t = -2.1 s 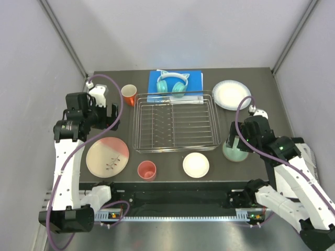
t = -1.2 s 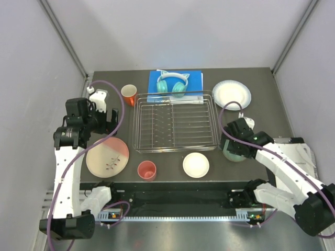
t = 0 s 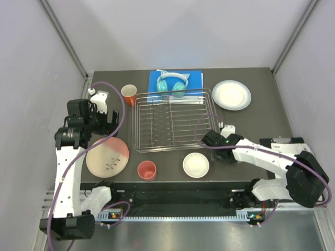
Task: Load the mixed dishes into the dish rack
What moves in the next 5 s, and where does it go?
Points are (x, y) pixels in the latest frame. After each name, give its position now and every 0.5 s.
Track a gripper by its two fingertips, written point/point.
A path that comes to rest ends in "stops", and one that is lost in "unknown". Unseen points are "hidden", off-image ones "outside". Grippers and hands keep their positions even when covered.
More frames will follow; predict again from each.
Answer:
green bowl: (234, 153) (239, 163) (237, 156) (222, 142) (163, 115) (146, 102) (145, 102) (146, 109) stops
robot's left gripper: (100, 123)/(119, 127) (100, 123)/(119, 127) (101, 123)/(120, 127) (106, 126)/(123, 129) stops
robot's right gripper: (219, 157)/(231, 158) (227, 161)/(229, 162) (231, 155)/(232, 155) (215, 135)/(215, 135) (154, 116)/(154, 116) (139, 102)/(139, 102) (144, 102)/(145, 103) (146, 110)/(147, 110) (143, 113)/(150, 114) (172, 116)/(190, 108) (196, 162)/(214, 154)

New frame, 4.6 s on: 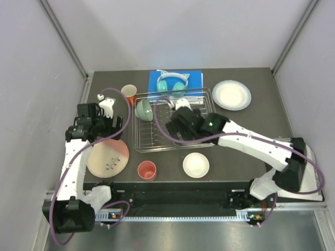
orange bowl with white inside: (196, 165) (196, 165) (196, 165) hidden hidden (172, 121) (150, 121) (144, 130) (146, 135) stops
robot's right gripper: (178, 137)/(196, 127) (192, 168)/(209, 159) (186, 180)/(200, 168) (190, 175)/(197, 170) (195, 169)/(195, 169) (169, 121)/(169, 121) (142, 129)/(142, 129) (138, 128)/(138, 128) (140, 127)/(142, 130) (143, 129)/(149, 133) (190, 94)/(199, 97)

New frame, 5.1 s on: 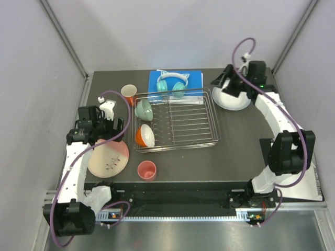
white plate: (231, 95) (231, 95) (231, 95) (230, 93) (242, 96) (236, 71) (207, 89) (189, 95) (177, 100) (172, 103) (166, 107)
robot's left gripper: (107, 130)/(123, 134) (107, 131)/(124, 134) (107, 131)/(124, 134) (107, 131)/(123, 134) (108, 130)/(124, 133) (117, 122)/(129, 124) (122, 120)/(136, 124) (123, 121)/(134, 124) (125, 122)/(133, 124) (125, 123)/(135, 127) (126, 123)/(135, 127)
robot's right gripper: (212, 84)/(222, 91) (238, 100)/(247, 109) (238, 105)/(245, 114) (239, 101)/(239, 101) (252, 103)/(252, 103) (245, 75)/(245, 75) (223, 85)/(223, 84) (199, 88)/(199, 87) (183, 91)/(183, 91) (180, 93)/(180, 93) (173, 97)/(173, 97)

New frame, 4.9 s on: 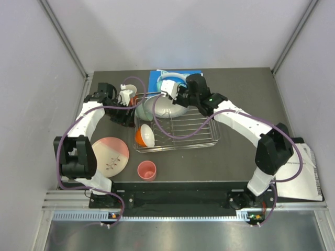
white plate: (166, 107) (165, 107) (165, 108) (172, 111) (173, 111) (172, 114) (171, 114) (170, 113) (168, 111) stops
robot's right gripper: (174, 97)/(174, 96) (172, 97)/(172, 96) (170, 100)/(172, 96) (170, 116)/(176, 99) (170, 114)/(177, 96) (164, 120)/(169, 101) (164, 118)/(169, 100) (160, 109)/(166, 91) (163, 102)/(171, 84) (159, 103)/(167, 86) (153, 104)/(161, 86)

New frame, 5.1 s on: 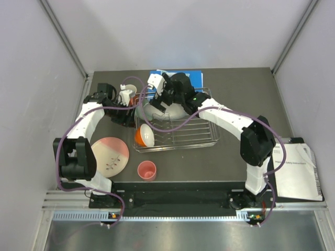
white plate: (166, 111) (168, 120) (168, 122) (168, 122) (168, 122) (168, 120) (170, 116) (167, 113) (165, 111) (164, 109) (166, 111)
robot's left gripper: (127, 123)/(136, 127) (127, 123)/(136, 127) (126, 123)/(135, 126) (125, 117)/(134, 121) (125, 108)/(134, 112) (126, 113)/(135, 116) (126, 115)/(135, 118) stops
robot's right gripper: (153, 104)/(160, 87) (147, 105)/(154, 86) (153, 113)/(160, 93) (172, 128)/(181, 108) (177, 143)/(185, 125) (182, 133)/(184, 130) (183, 123)/(183, 123) (183, 117)/(183, 117) (180, 113)/(180, 113) (178, 111)/(179, 110) (180, 118)/(184, 111)

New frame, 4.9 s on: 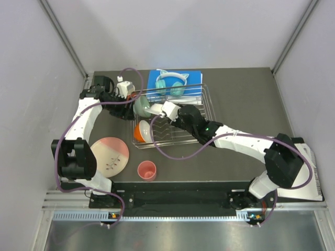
green bowl: (142, 107) (142, 107) (142, 106) (142, 106) (142, 106) (146, 107) (156, 109) (170, 110) (179, 106) stops
orange bowl with white inside: (143, 132) (143, 132) (142, 131) (142, 131) (142, 131) (144, 132) (152, 135) (158, 135) (164, 129) stops
white plate: (166, 111) (166, 111) (164, 110) (165, 109) (179, 108) (193, 95) (207, 97) (218, 100) (219, 103) (218, 110) (210, 110)
wire dish rack: (173, 116) (173, 116) (172, 116) (172, 117) (172, 117) (175, 118) (184, 124) (192, 130) (197, 130) stops
robot's left gripper: (126, 116)/(135, 119) (126, 116)/(135, 119) (126, 116)/(135, 119) (126, 116)/(135, 119) (128, 117)/(136, 120) (130, 121)/(137, 123) (141, 125)/(145, 129) (149, 121)/(151, 126) (160, 110)/(161, 116) (157, 107)/(160, 119) (141, 96)/(150, 112)
robot's right gripper: (179, 118)/(183, 111) (180, 116)/(185, 110) (175, 110)/(175, 110) (180, 110)/(180, 110) (195, 109)/(195, 109) (203, 94)/(203, 94) (220, 98)/(220, 98) (233, 106)/(233, 106) (235, 110)/(235, 110) (234, 117)/(234, 117) (230, 115)/(230, 115)

